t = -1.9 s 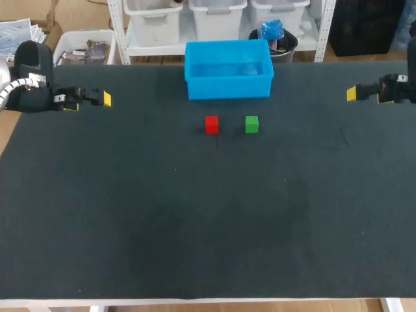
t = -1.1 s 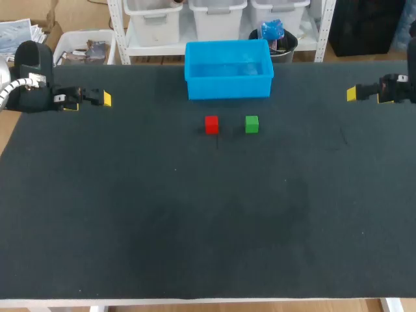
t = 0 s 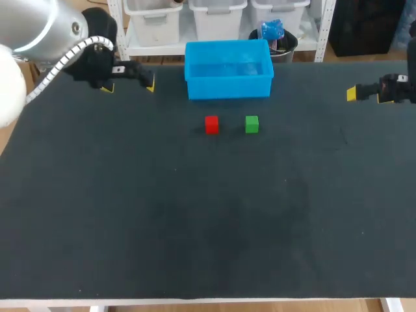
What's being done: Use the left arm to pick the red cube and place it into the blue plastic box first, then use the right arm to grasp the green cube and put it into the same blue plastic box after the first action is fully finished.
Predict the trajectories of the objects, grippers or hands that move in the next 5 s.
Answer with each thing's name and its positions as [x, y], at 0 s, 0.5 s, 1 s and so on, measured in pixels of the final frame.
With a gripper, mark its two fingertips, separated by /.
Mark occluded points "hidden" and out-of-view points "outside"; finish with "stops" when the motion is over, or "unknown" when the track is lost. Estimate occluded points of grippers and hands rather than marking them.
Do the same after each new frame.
robot's left gripper: [111, 88]/[148, 88] [114, 94]/[152, 92] [139, 85]/[179, 81] [141, 83]/[181, 79] [171, 91]/[211, 89] [179, 87]/[218, 87] [183, 103]/[221, 104] [186, 106]/[223, 105] [192, 115]/[228, 114] [193, 124]/[228, 123] [191, 126]/[225, 124]

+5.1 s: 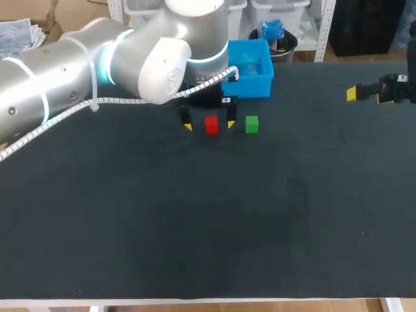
red cube: [211, 125] [211, 125] [212, 124] [214, 110] [204, 84] [187, 74] [189, 66] [201, 54] [204, 48] [208, 51] [215, 62]
robot's left gripper: [190, 128]/[225, 126] [196, 131]/[217, 130] [204, 133]/[216, 133] [209, 118]/[221, 118] [197, 90]/[210, 90] [179, 78]/[192, 79] [184, 73]/[196, 74] [198, 57]/[210, 58] [200, 49]/[211, 50] [206, 58]/[216, 58] [209, 63]/[220, 63]

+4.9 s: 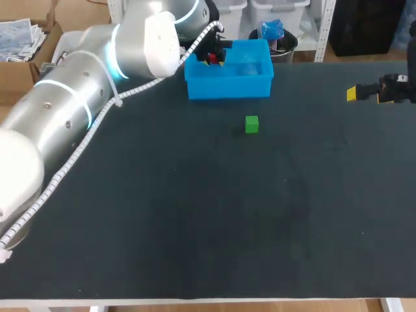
red cube: [213, 57] [222, 79] stops
robot's left gripper: [209, 62]/[220, 63] [202, 56]/[231, 59] [197, 43]/[228, 47] [177, 53]/[209, 58] [152, 76]/[186, 81] [139, 90]/[172, 97] stops
robot's right gripper: [349, 96]/[378, 98] [349, 96]/[378, 98] [349, 96]/[378, 98] [349, 96]/[378, 98] [349, 96]/[378, 98] [349, 96]/[378, 98] [349, 96]/[378, 98] [312, 82]/[345, 84] [302, 80]/[338, 80] [285, 87]/[324, 83] [249, 94]/[288, 97]

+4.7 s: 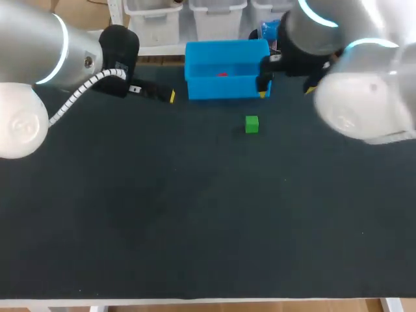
green cube: [252, 124] [252, 124] [252, 124] [252, 124] [252, 124] [252, 124] [252, 124] [252, 124] [251, 102] [250, 80] [249, 58]
robot's right gripper: [266, 93]/[306, 89] [251, 93]/[289, 96] [253, 99]/[292, 100] [242, 106]/[280, 101] [243, 111]/[280, 107] [243, 120]/[278, 117] [241, 124]/[275, 122] [243, 127]/[266, 125] [251, 123]/[263, 122] [249, 80]/[261, 79] [241, 61]/[253, 62]

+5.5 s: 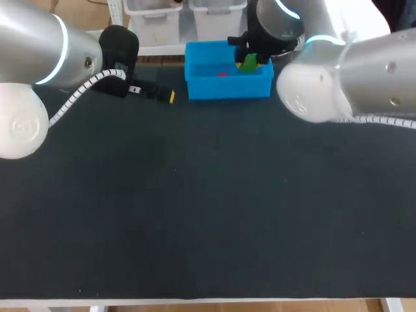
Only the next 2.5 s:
green cube: [249, 62] [255, 62] [250, 54] [246, 51] [244, 58] [243, 61]
robot's right gripper: [240, 65]/[253, 66] [247, 62]/[259, 63] [241, 54]/[252, 55] [237, 50]/[247, 52] [236, 60]/[246, 61] [232, 60]/[248, 62]

